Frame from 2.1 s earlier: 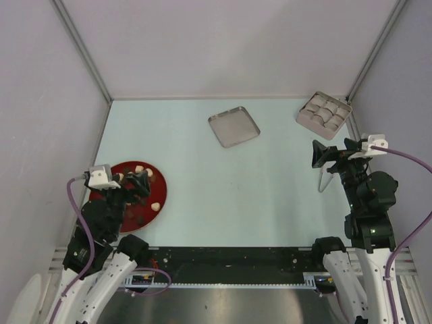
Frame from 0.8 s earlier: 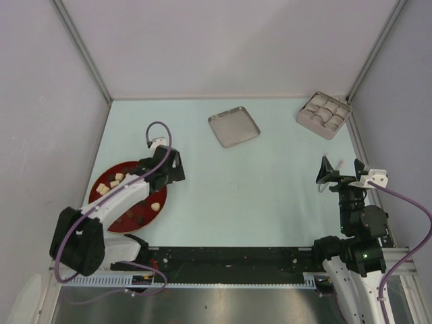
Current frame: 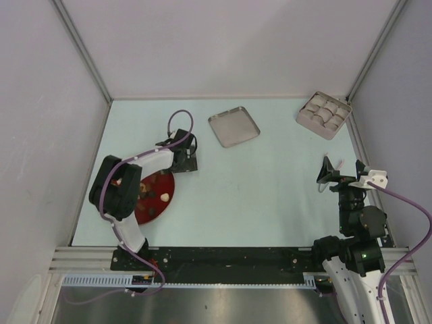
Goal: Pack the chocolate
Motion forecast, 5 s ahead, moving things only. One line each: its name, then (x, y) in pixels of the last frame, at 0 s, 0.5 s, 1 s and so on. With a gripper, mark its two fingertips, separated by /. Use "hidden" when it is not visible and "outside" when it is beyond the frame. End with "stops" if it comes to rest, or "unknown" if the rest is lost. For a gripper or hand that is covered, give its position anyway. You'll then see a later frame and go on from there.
round red plate: (137, 190) (164, 173) (171, 169) stops
square tin with paper cups: (324, 115) (324, 115) (324, 115) (324, 115) (324, 115) (324, 116) (320, 118) (306, 128) (291, 143) (280, 160) (269, 167)
oval brown chocolate: (148, 187) (174, 168) (181, 165) stops
robot's left gripper: (170, 172)/(191, 170) (194, 152)/(214, 152) (197, 135)/(218, 134) (146, 146)/(172, 145) (118, 165)/(144, 158) (113, 169)/(139, 161) (113, 168)/(138, 160) (106, 168)/(132, 158) (107, 167)/(133, 158) (109, 167)/(136, 159) (111, 167)/(137, 159)
robot's right gripper: (327, 156)/(357, 159) (326, 156)/(355, 159) (316, 151)/(345, 152) (300, 126)/(326, 127) (301, 117)/(323, 120) (294, 112)/(313, 111) (286, 120)/(303, 118) (272, 138)/(288, 134) (260, 163)/(276, 157) (246, 180)/(264, 175) (227, 178)/(246, 174)

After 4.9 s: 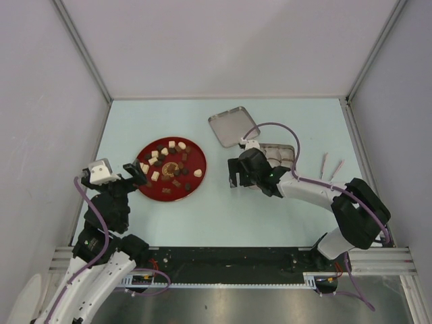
square tin with paper cups: (271, 167) (263, 169) stops
pink-tipped metal tongs: (328, 172) (328, 172) (328, 172) (328, 171) (327, 170) (326, 168) (316, 162) (286, 147) (246, 145) (222, 145) (220, 145)
robot's left gripper: (110, 167)/(137, 159) (112, 167)/(138, 159) (112, 167)/(138, 160) (111, 167)/(138, 160) (114, 167)/(140, 160) (118, 166)/(144, 160) (129, 164)/(155, 162) (158, 156)/(181, 160) (195, 152)/(210, 157) (211, 153)/(222, 155) (221, 160)/(229, 159)
robot's right gripper: (231, 178)/(250, 175) (216, 170)/(235, 166) (251, 144)/(275, 144) (339, 146)/(358, 162) (342, 160)/(352, 171) (336, 168)/(338, 170) (337, 163)/(337, 163) (308, 138)/(308, 138) (252, 140)/(252, 140) (226, 138)/(226, 138) (223, 135)/(223, 135)

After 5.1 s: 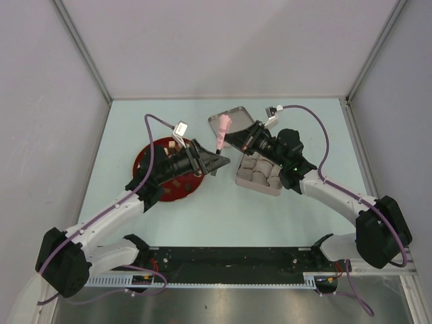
pink-tipped metal tongs: (220, 144) (220, 144) (220, 144) (218, 144) (200, 146) (179, 156) (174, 166) (170, 172) (167, 174) (166, 173) (165, 171)
robot's left gripper: (222, 160)/(229, 159) (225, 160)/(227, 159) (226, 159)/(227, 158) (224, 162)/(226, 162) (204, 157)/(207, 157) (175, 166)/(180, 167) (171, 176)/(175, 176) (167, 182)/(171, 182) (161, 188)/(166, 187) (159, 186)/(166, 185) (158, 183)/(166, 183)
robot's right gripper: (223, 135)/(223, 135) (223, 135)/(223, 135) (222, 134)/(222, 134) (224, 137)/(227, 138) (240, 140)/(247, 141) (273, 147)/(286, 149) (309, 158)/(328, 164) (319, 167)/(343, 173) (323, 166)/(349, 174) stops

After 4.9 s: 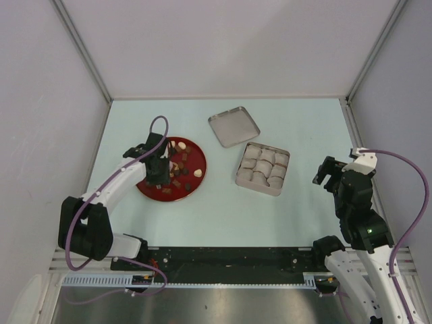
pink-tipped metal tongs: (165, 171) (165, 171) (165, 171) (168, 166) (175, 159) (205, 151) (248, 153) (268, 158) (272, 162) stops
square brown chocolate: (171, 168) (171, 168) (171, 168) (177, 161) (186, 150) (219, 140) (264, 143) (283, 149) (286, 154) (285, 156) (284, 158)
robot's left gripper: (158, 184)/(165, 183) (160, 179)/(167, 179) (161, 178)/(169, 179) (163, 177)/(168, 177) (165, 167)/(170, 167) (205, 156)/(210, 157) (247, 157)/(251, 159) (266, 160)/(270, 163) (266, 162)/(270, 165) stops
robot's right gripper: (322, 166)/(347, 173) (321, 166)/(346, 173) (320, 166)/(345, 172) (320, 166)/(345, 172) (319, 166)/(344, 172) (319, 166)/(344, 172) (318, 166)/(342, 172) (313, 167)/(338, 172) stops

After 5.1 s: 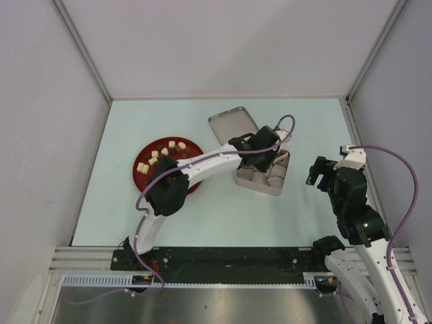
pink-tipped metal tongs: (271, 163) (271, 163) (271, 163) (271, 161) (228, 155) hidden hidden (179, 171) (179, 171) (180, 171) (180, 160)
robot's left gripper: (265, 164)/(268, 167) (265, 164)/(268, 168) (264, 164)/(269, 168) (264, 159)/(269, 163) (234, 152)/(239, 155) (183, 173)/(189, 174) (168, 179)/(175, 179) (173, 177)/(180, 178) (174, 179)/(180, 179) (174, 179)/(179, 180) (174, 171)/(179, 171)

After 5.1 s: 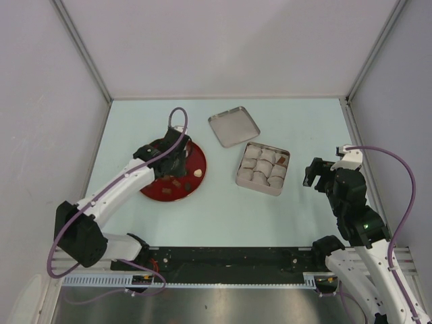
pink-tipped metal tongs: (180, 159) (216, 158) (251, 164) (267, 170) (267, 175) (267, 175) (264, 173) (243, 161) hidden hidden hidden
oval brown chocolate: hidden (219, 142) hidden hidden hidden hidden (278, 171) stops
robot's left gripper: (175, 170)/(180, 171) (216, 162)/(221, 165) (248, 172)/(252, 177) (257, 175)/(260, 179) (258, 176)/(261, 181) (259, 176)/(262, 181) (259, 174)/(262, 179) (242, 155)/(247, 159) (198, 164)/(203, 166) (177, 164)/(183, 165) (177, 167)/(183, 168)

